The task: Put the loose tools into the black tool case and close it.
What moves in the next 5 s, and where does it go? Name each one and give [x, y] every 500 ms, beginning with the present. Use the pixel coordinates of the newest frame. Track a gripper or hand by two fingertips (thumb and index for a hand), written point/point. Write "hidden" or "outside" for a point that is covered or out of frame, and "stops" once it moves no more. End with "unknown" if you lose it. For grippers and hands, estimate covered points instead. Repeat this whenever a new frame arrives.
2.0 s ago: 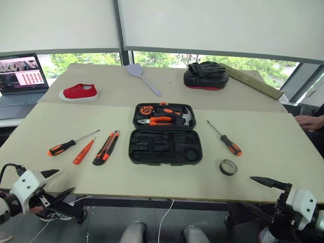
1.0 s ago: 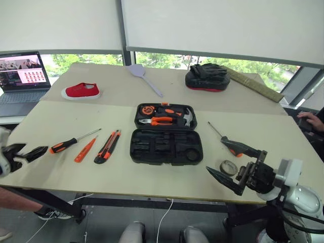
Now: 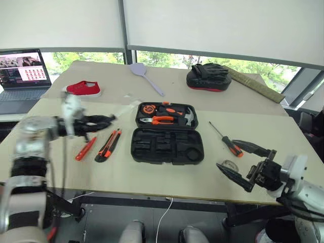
black and orange screwdriver: [112, 117] [155, 132] [157, 133] [158, 134] [159, 134] [157, 135] [156, 135] [156, 135] [154, 135] stops
black and orange screwdriver: [227, 141] [223, 139] [224, 139] [224, 139] [225, 140] [224, 139] [222, 139] [223, 139] [200, 130] [166, 134] [167, 135]
orange voltage tester pen: [87, 148] [82, 150] [83, 149] [84, 149] [85, 149] [83, 150] [82, 151] [83, 151] [80, 151] hidden hidden
orange and black utility knife: [108, 146] [104, 147] [105, 146] [106, 146] hidden [105, 148] [104, 148] [105, 148] [103, 148] stops
roll of black tape: [229, 168] [225, 167] [226, 167] [226, 167] [227, 167] [226, 166] [225, 166] [226, 166] [224, 165] stops
black tool case: [168, 134] [163, 134] [164, 134] [165, 133] [165, 134] [164, 134] [163, 134] [164, 134] [162, 134] stops
left gripper: [114, 117]/[112, 124] [146, 130]/[145, 134] [149, 131]/[147, 135] [151, 131]/[149, 135] [158, 132]/[156, 135] [144, 116]/[150, 128] [131, 126]/[140, 146] [130, 131]/[138, 152] [126, 132]/[135, 151] [123, 133]/[133, 151] [123, 133]/[133, 151]
right gripper: [231, 141]/[216, 164] [230, 129]/[217, 150] [230, 134]/[215, 154] [228, 134]/[214, 155] [226, 136]/[212, 156] [258, 142]/[239, 156] [255, 146]/[240, 155] [223, 139]/[219, 145] [206, 130]/[203, 135] [175, 132]/[174, 137] [175, 132]/[174, 137]

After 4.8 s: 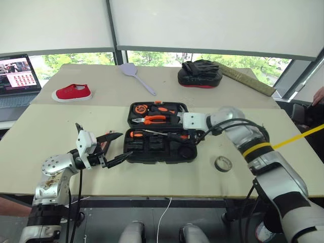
black and orange screwdriver: [168, 135] [166, 136] [163, 137] [162, 139] [162, 139] [162, 139] [166, 139] [163, 140] [167, 140] stops
orange voltage tester pen: hidden hidden hidden hidden hidden [76, 153] [79, 152] [74, 154] [117, 138] [145, 138] [150, 142]
left gripper: [123, 134]/[133, 151] [122, 133]/[133, 151] [122, 133]/[133, 151] [122, 134]/[133, 151] [122, 134]/[132, 151] [80, 136]/[96, 150] [9, 180]/[33, 182] [68, 152]/[83, 155] [109, 137]/[113, 143] [138, 136]/[136, 142] [145, 140]/[143, 146]
right gripper: [177, 133]/[176, 139] [173, 130]/[172, 135] [167, 132]/[167, 136] [162, 134]/[162, 137] [158, 135]/[158, 138] [172, 127]/[170, 136] [201, 141]/[195, 164] [185, 126]/[180, 153] [199, 125]/[194, 150] [206, 128]/[201, 152] [208, 130]/[202, 154]

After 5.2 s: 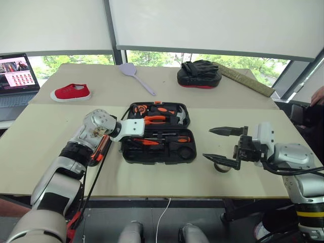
orange and black utility knife: [100, 149] [102, 148] [102, 148] [96, 151] [104, 147] [97, 150] [106, 136] [150, 149] [150, 153] stops
left gripper: [144, 140]/[142, 146] [145, 133]/[144, 136] [149, 140]/[147, 143] [117, 127]/[119, 132] [60, 155]/[76, 162] [90, 145]/[106, 150] [103, 133]/[111, 141] [144, 146]/[142, 155] [145, 150]/[144, 158] [152, 150]/[153, 155] [156, 150]/[157, 152]
right gripper: [209, 130]/[202, 154] [210, 133]/[204, 156] [211, 134]/[204, 157] [209, 129]/[201, 152] [202, 138]/[196, 163] [197, 136]/[193, 161] [202, 135]/[197, 162] [211, 140]/[206, 165] stops
human hand: [315, 103]/[310, 106] [318, 105]/[314, 108] [317, 105]/[313, 108] [310, 99]/[304, 103] [318, 107]/[314, 110] [313, 102]/[308, 105] [317, 105]/[313, 109] stops

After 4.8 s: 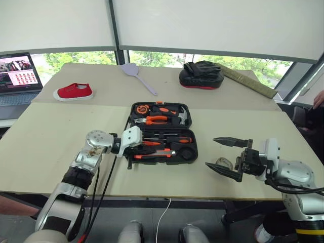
roll of black tape: [224, 165] [224, 166] [224, 167] [223, 167] [223, 167] [223, 166] [226, 166] [208, 160] [189, 154] [188, 155] [184, 154]
left gripper: [155, 149]/[156, 151] [157, 151]/[158, 154] [160, 151]/[160, 154] [161, 150]/[161, 153] [143, 141]/[146, 156] [129, 146]/[131, 171] [135, 152]/[136, 179] [136, 152]/[138, 177] [133, 150]/[137, 175] [118, 141]/[126, 161] [121, 132]/[122, 133]
right gripper: [213, 139]/[205, 163] [213, 141]/[205, 164] [213, 142]/[205, 165] [213, 144]/[205, 167] [242, 158]/[230, 177] [253, 165]/[240, 183] [227, 162]/[221, 177] [204, 156]/[200, 167] [186, 152]/[184, 160] [187, 144]/[185, 158] [196, 128]/[195, 130]
human hand: [317, 105]/[313, 109] [318, 108]/[314, 111] [318, 108]/[314, 111] [317, 107]/[313, 110] [316, 111]/[311, 113] [314, 129]/[312, 133] outside outside outside outside outside

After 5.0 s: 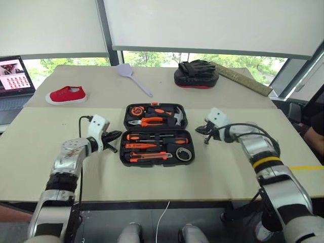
black and orange screwdriver: [150, 137] [155, 146] [155, 151] [155, 151] [154, 151] [155, 147] [152, 154] hidden hidden hidden hidden
black and orange screwdriver: [163, 141] [169, 150] [169, 156] [169, 157] [169, 157] [170, 152] [166, 161] hidden hidden hidden hidden
orange voltage tester pen: [143, 146] [148, 156] [147, 161] [147, 162] [146, 162] [148, 155] [143, 164] hidden hidden hidden hidden
orange and black utility knife: [148, 157] [153, 168] [153, 175] [152, 176] [152, 176] [154, 167] [148, 177] hidden hidden hidden hidden
roll of black tape: [184, 154] [191, 166] [192, 173] [191, 175] [191, 175] [193, 165] [188, 177] hidden hidden hidden hidden
black tool case: [157, 135] [163, 144] [163, 149] [163, 150] [162, 150] [163, 142] [159, 159] [160, 168] [160, 169] [156, 156] [155, 154]
left gripper: [121, 132]/[122, 133] [132, 140]/[132, 142] [121, 145]/[124, 149] [137, 133]/[138, 136] [139, 131]/[139, 134] [136, 127]/[136, 130] [120, 141]/[123, 145] [112, 138]/[116, 142] [124, 135]/[126, 138] [128, 142]/[128, 145] [146, 138]/[146, 141]
right gripper: [196, 128]/[195, 130] [193, 139]/[193, 142] [207, 153]/[206, 156] [192, 136]/[192, 139] [188, 134]/[188, 136] [191, 128]/[191, 131] [199, 145]/[196, 150] [211, 167]/[208, 175] [196, 186]/[195, 192] [180, 168]/[179, 170] [194, 163]/[193, 165]
human hand: outside outside [318, 147]/[320, 158] [311, 144]/[314, 152] [309, 140]/[310, 145] [304, 138]/[308, 149] [305, 143]/[309, 150] [308, 146]/[312, 152] [308, 146]/[313, 152] [307, 145]/[312, 152] [306, 144]/[311, 151]

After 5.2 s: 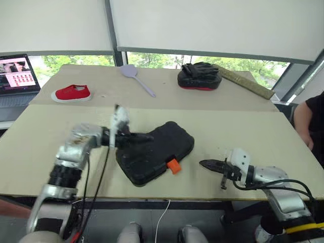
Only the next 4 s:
left gripper: [153, 136]/[153, 139] [161, 146]/[161, 148] [159, 147]/[160, 149] [160, 147]/[161, 149] [161, 147]/[161, 149] [160, 147]/[161, 149] [160, 146]/[160, 148] [161, 149]/[161, 151] [127, 142]/[132, 154]
right gripper: [199, 161]/[199, 163] [177, 168]/[177, 170] [175, 167]/[175, 170] [177, 176]/[177, 178] [173, 178]/[173, 179] [171, 174]/[171, 176] [170, 171]/[169, 173] [168, 158]/[167, 160] [205, 151]/[199, 166]

